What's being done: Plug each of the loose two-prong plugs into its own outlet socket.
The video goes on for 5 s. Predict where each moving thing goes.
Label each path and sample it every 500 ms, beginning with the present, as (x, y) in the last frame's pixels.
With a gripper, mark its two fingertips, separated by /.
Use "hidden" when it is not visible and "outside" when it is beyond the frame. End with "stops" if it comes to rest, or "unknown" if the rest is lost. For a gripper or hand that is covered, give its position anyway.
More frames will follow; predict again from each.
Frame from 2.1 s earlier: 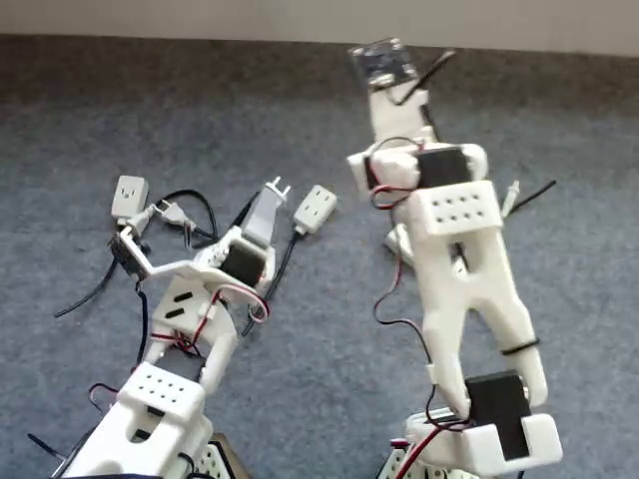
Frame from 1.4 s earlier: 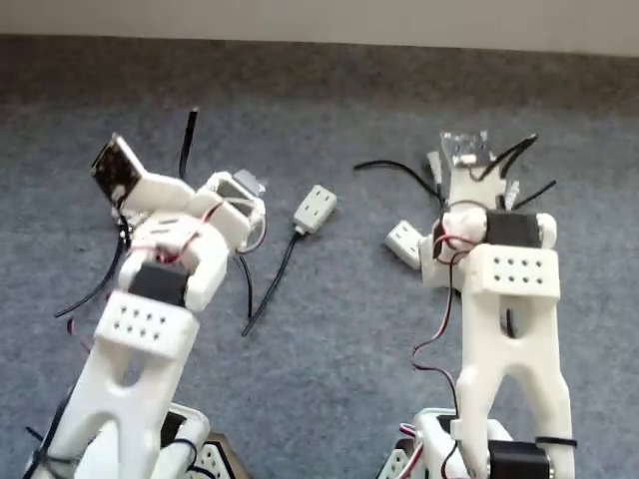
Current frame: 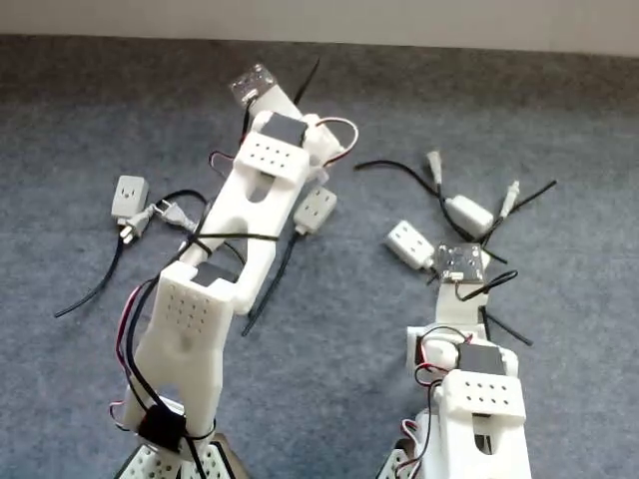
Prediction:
white two-prong plug with black cord: (316, 178) (317, 181) (318, 185) (316, 187) (315, 190) (318, 191) (320, 196) (314, 210) (306, 225) (299, 234) (296, 239)
white outlet socket with straight black cord: (315, 209) (315, 209) (315, 209) (315, 209) (315, 209) (315, 209) (315, 215) (308, 232) (299, 250) (292, 260) (288, 264)
left gripper: (305, 181)/(323, 177) (305, 183)/(323, 181) (305, 186)/(323, 185) (303, 186)/(321, 187) (302, 187)/(320, 188) (306, 188)/(324, 187) (308, 193)/(326, 191) (303, 206)/(320, 202) (294, 220)/(312, 215) (288, 228)/(306, 223) (285, 232)/(303, 229)

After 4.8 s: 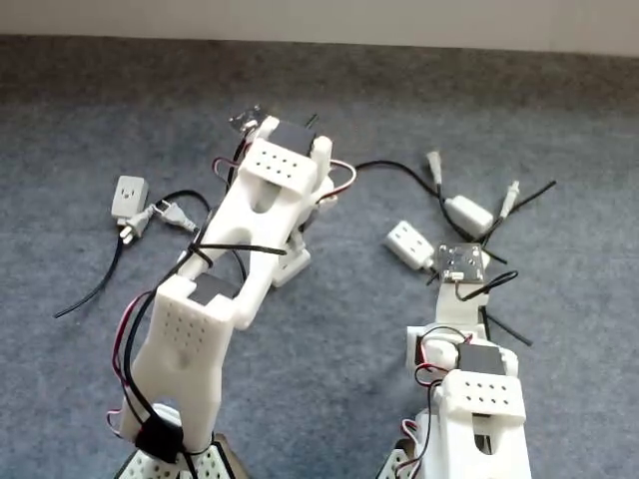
white two-prong plug with black cord: (296, 239) (296, 237) (296, 237) (296, 237) (278, 217) hidden hidden hidden hidden (224, 84) (212, 72)
white outlet socket with straight black cord: (289, 266) (288, 260) (287, 260) (287, 261) (276, 246) (270, 242) (271, 241) (271, 241) hidden (221, 105) (206, 97)
white two-prong plug with black cord: (176, 216) (176, 216) (176, 216) (178, 214) (178, 214) (178, 214) (178, 214) (178, 212) (178, 207) (163, 181) (163, 181)
left gripper: (285, 233)/(303, 229) (285, 232)/(303, 229) (285, 232)/(310, 235) (286, 226)/(342, 234) (238, 203)/(304, 203) (250, 208)/(295, 237) (259, 226)/(276, 275) (254, 207)/(266, 245) (236, 160)/(247, 183) (200, 100)/(211, 115) (185, 94)/(197, 103)

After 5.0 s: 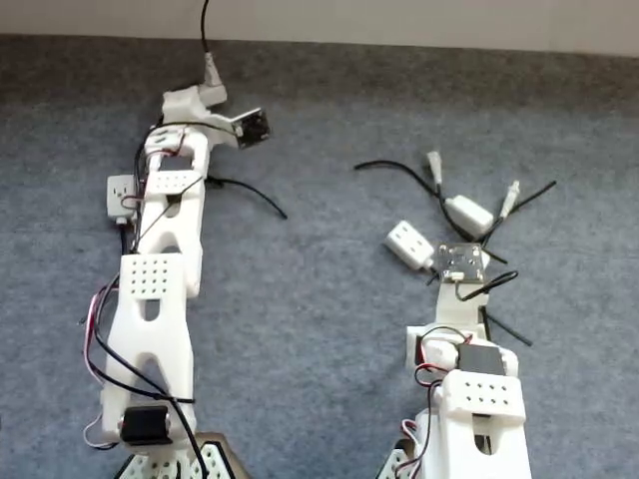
white two-prong plug with black cord: (212, 72) (213, 91) (215, 111) (214, 120) (210, 112) (249, 109) (256, 92) hidden (238, 118) stops
white outlet socket with straight black cord: (206, 97) (202, 103) (198, 108) (197, 106) (200, 92) (251, 90) (249, 60) hidden (217, 105) stops
left gripper: (185, 94)/(197, 103) (170, 86)/(174, 99) (155, 78)/(151, 94) (147, 58)/(139, 76) (150, 19)/(143, 38) (208, 9)/(198, 25) (199, 3)/(184, 4) (224, 4)/(199, 0) (98, 35)/(83, 20) (24, 83)/(29, 64) (57, 129)/(77, 115)

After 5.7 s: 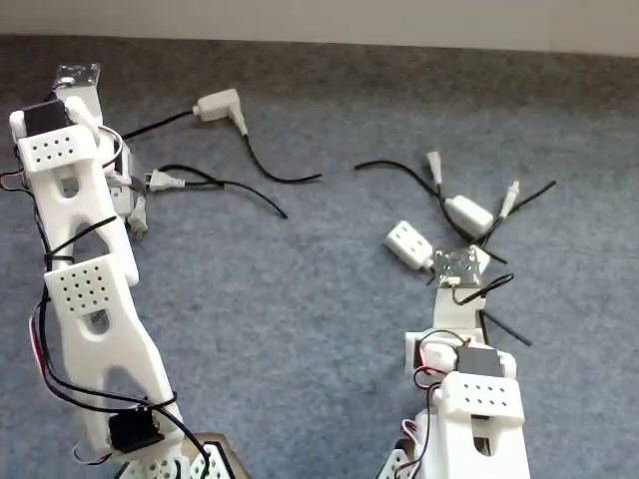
white outlet socket with curved black cord: (117, 198) (119, 203) (105, 178) hidden hidden (279, 290) (285, 300) (290, 296) (291, 302) (292, 310) hidden
left gripper: (102, 194)/(145, 188) (104, 200)/(142, 195) (90, 176)/(120, 174) (85, 80)/(128, 77) (190, 184)/(216, 202) (275, 275)/(286, 308) (279, 283)/(291, 308) (280, 279)/(293, 302) (283, 286)/(294, 317) (273, 270)/(284, 305) (250, 235)/(259, 266)

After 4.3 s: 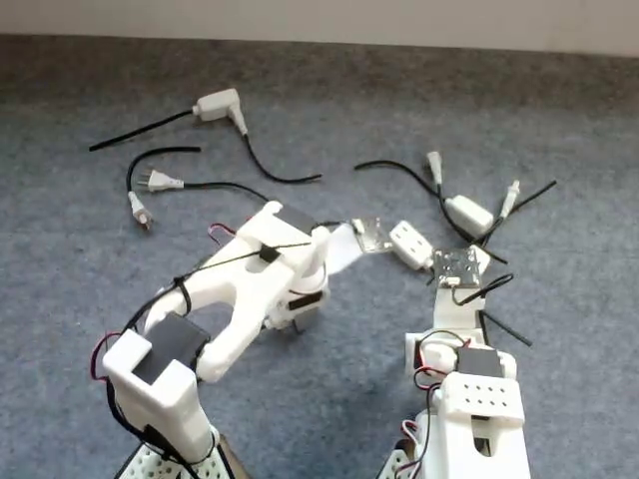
white outlet socket with curved black cord: (292, 310) hidden (252, 251) (256, 260) (262, 268) stops
left gripper: (288, 294)/(300, 333) (252, 235)/(262, 263) (249, 236)/(255, 270) (251, 245)/(257, 278) (264, 258)/(275, 297) (229, 200)/(244, 232) (130, 172)/(159, 184) (104, 189)/(140, 188) (115, 208)/(146, 207) (126, 211)/(153, 203) (136, 211)/(158, 207)

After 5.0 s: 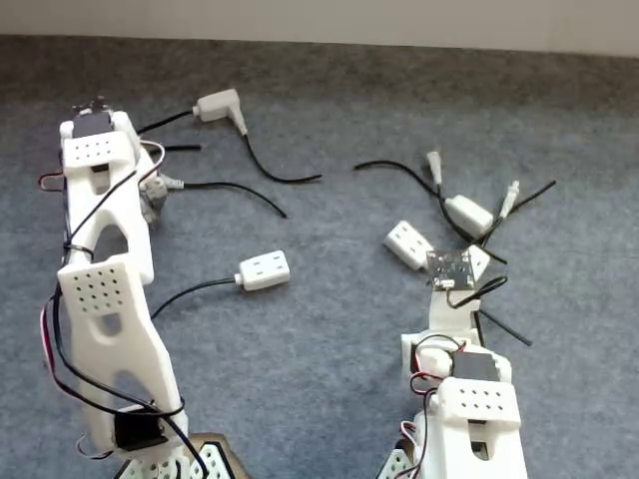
white two-prong plug with arched black cord: (145, 209) (151, 197) hidden (332, 80) (369, 90) (338, 91) (318, 101) (316, 116) (299, 126) (289, 131) (283, 132)
left gripper: (136, 211)/(158, 207) (142, 199)/(163, 195) (243, 108)/(263, 105) (316, 89)/(337, 83) (367, 98)/(390, 92) (336, 101)/(359, 94) (315, 110)/(335, 102) (314, 122)/(331, 113) (299, 132)/(314, 121) (291, 136)/(304, 125) (286, 138)/(299, 127)
right gripper: (455, 350)/(439, 350) (455, 350)/(439, 350) (455, 350)/(439, 350) (455, 350)/(439, 350) (454, 350)/(438, 350) (453, 350)/(437, 350) (453, 350)/(437, 350) (453, 350)/(437, 350) (453, 350)/(437, 350) (433, 339)/(417, 341) (400, 320)/(384, 326)

